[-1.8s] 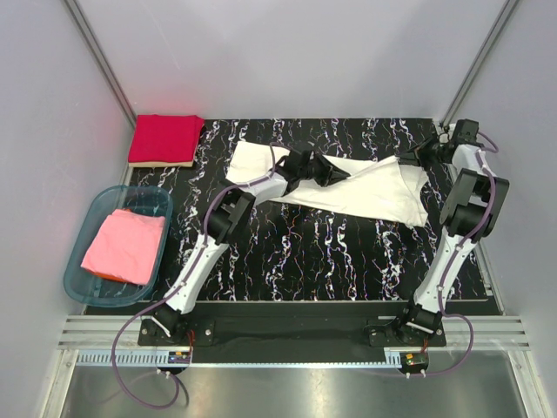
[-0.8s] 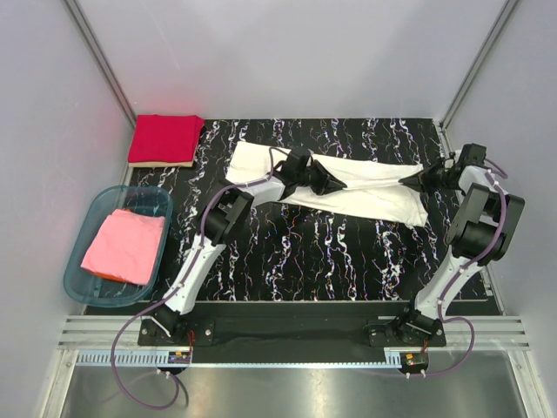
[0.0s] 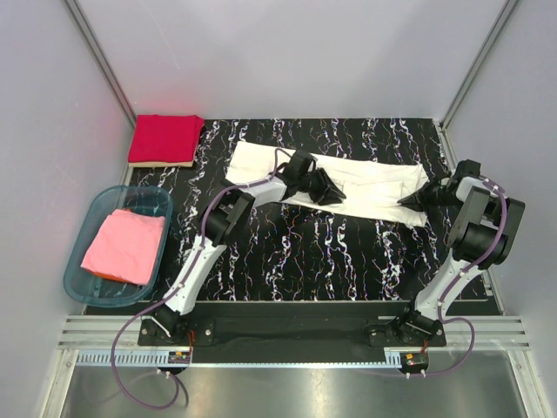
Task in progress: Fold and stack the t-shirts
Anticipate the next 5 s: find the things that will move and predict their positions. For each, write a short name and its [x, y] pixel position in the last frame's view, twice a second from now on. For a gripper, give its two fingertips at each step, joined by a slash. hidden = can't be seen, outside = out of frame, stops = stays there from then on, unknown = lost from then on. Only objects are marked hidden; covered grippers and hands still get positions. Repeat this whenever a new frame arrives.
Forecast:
robot's left gripper: [341, 200]/[344, 196] [343, 185]/[347, 181] [351, 184]/[353, 181] [338, 177]/[341, 173] [273, 164]/[279, 159] [227, 189]/[235, 183] [215, 197]/[226, 190] [221, 193]/[223, 192] [222, 195]/[222, 195] [234, 239]/[234, 239] [229, 251]/[246, 244]
robot's right gripper: [400, 202]/[400, 203] [404, 187]/[406, 192] [389, 185]/[389, 186] [397, 182]/[397, 183] [402, 173]/[404, 182] [388, 197]/[392, 209] [385, 211]/[391, 226] [395, 214]/[402, 230] [406, 212]/[408, 217] [420, 186]/[421, 187] [418, 172]/[424, 182]

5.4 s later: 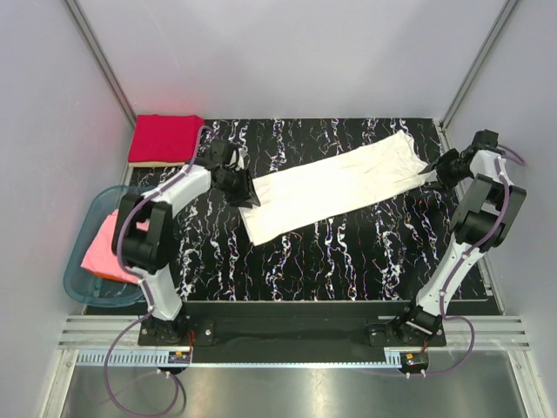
white t-shirt: [326, 188] [326, 188] [326, 188] [326, 188] [326, 189] [324, 195] [320, 208] [313, 212] [304, 209] stops
robot's left gripper: [252, 207]/[259, 204] [252, 208]/[256, 206] [246, 209]/[250, 207] [247, 192]/[259, 187] [252, 206]/[261, 202] [248, 219]/[256, 215] [259, 256]/[268, 252] [282, 275]/[293, 270] [290, 268]/[302, 264] [286, 247]/[299, 241] [292, 238]/[305, 232]
robot's right gripper: [420, 173]/[428, 186] [420, 171]/[428, 185] [404, 180]/[413, 194] [406, 180]/[415, 194] [408, 164]/[408, 164] [388, 165]/[388, 165] [371, 165]/[372, 166] [341, 153]/[342, 154] [314, 147]/[314, 148] [307, 143]/[309, 145] [318, 139]/[331, 148]

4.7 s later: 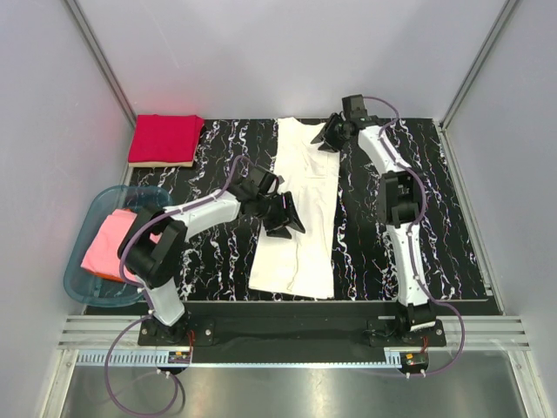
robot's left gripper: [292, 236]/[304, 231] [289, 257]/[303, 252] [290, 267]/[298, 265] [289, 276]/[301, 274] [291, 280]/[291, 280] [284, 278]/[295, 277] [290, 283]/[291, 283] [285, 288]/[288, 287] [279, 283]/[286, 282] [264, 230]/[275, 227] [234, 263]/[247, 259]
robot's right gripper: [311, 143]/[318, 148] [328, 191]/[341, 199] [334, 259]/[347, 268] [333, 262]/[345, 271] [331, 265]/[341, 274] [327, 268]/[336, 275] [326, 269]/[335, 276] [325, 269]/[333, 275] [322, 272]/[328, 276] [311, 276]/[313, 277] [319, 279]/[322, 282]

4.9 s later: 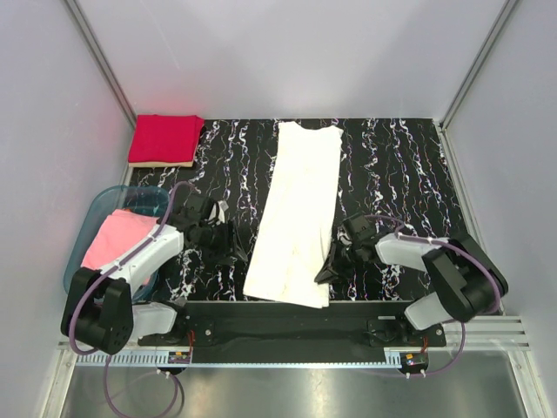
robot's left gripper: [234, 263]/[246, 258] [237, 266]/[250, 261] [240, 265]/[253, 259] [241, 271]/[255, 263] [244, 280]/[257, 271] [251, 294]/[259, 287] [254, 298]/[260, 292] [237, 288]/[251, 280] [245, 289]/[256, 283] [248, 291]/[256, 286] [251, 292]/[254, 290]
robot's right gripper: [316, 280]/[318, 282] [323, 197]/[328, 202] [309, 171]/[309, 171] [310, 175]/[310, 175] [322, 177]/[328, 185] [324, 279]/[334, 287] [327, 290]/[336, 298] [323, 294]/[332, 301] [326, 293]/[336, 301] [323, 295]/[332, 302] [322, 294]/[326, 297]

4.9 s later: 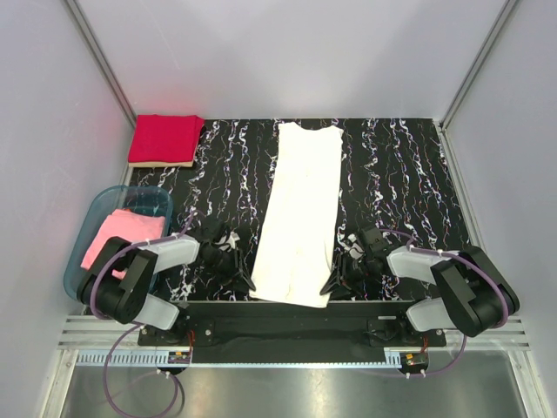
white t-shirt: [299, 217] [303, 220] [306, 211] [308, 197] [308, 186] stops
robot's left gripper: [250, 292]/[255, 289] [257, 295]/[257, 295] [277, 277]/[277, 277] [284, 218]/[284, 218] [282, 192]/[282, 192] [279, 185]/[279, 185] [277, 188]/[280, 184] [269, 184]/[276, 179] [281, 181]/[291, 175] [271, 179]/[282, 176] [275, 180]/[278, 179]
robot's right gripper: [321, 294]/[327, 298] [329, 300]/[329, 300] [334, 290]/[334, 290] [336, 226]/[336, 226] [337, 198]/[337, 198] [338, 193]/[338, 193] [336, 187]/[340, 193] [350, 181]/[356, 190] [337, 182]/[343, 191] [342, 178]/[349, 187] [344, 181]/[349, 187]

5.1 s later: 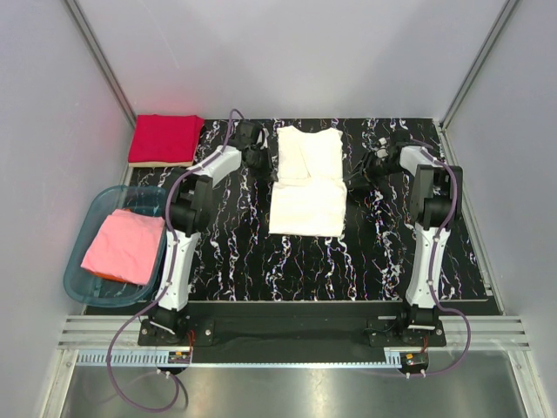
white t-shirt: [308, 183] [307, 182] [307, 181] [306, 181] [306, 181] [306, 181] [306, 181] [307, 179] [308, 178] [304, 187] [300, 195]
robot's left gripper: [275, 179]/[276, 179] [275, 178]/[275, 178] [274, 175]/[274, 175] [276, 172]/[277, 170] [275, 171]/[275, 171] [268, 169]/[275, 165] [277, 173]/[280, 171] [279, 199]/[282, 198] [286, 205]/[289, 204] [280, 230]/[282, 229] [283, 232]/[286, 230]
robot's right gripper: [344, 181]/[348, 187] [345, 181]/[345, 182] [347, 180]/[347, 180] [340, 178]/[343, 184] [343, 181]/[343, 181] [343, 172]/[348, 179] [312, 173]/[312, 173] [302, 177]/[302, 177] [311, 168]/[313, 171] [320, 224]/[320, 224] [324, 230]/[325, 230]

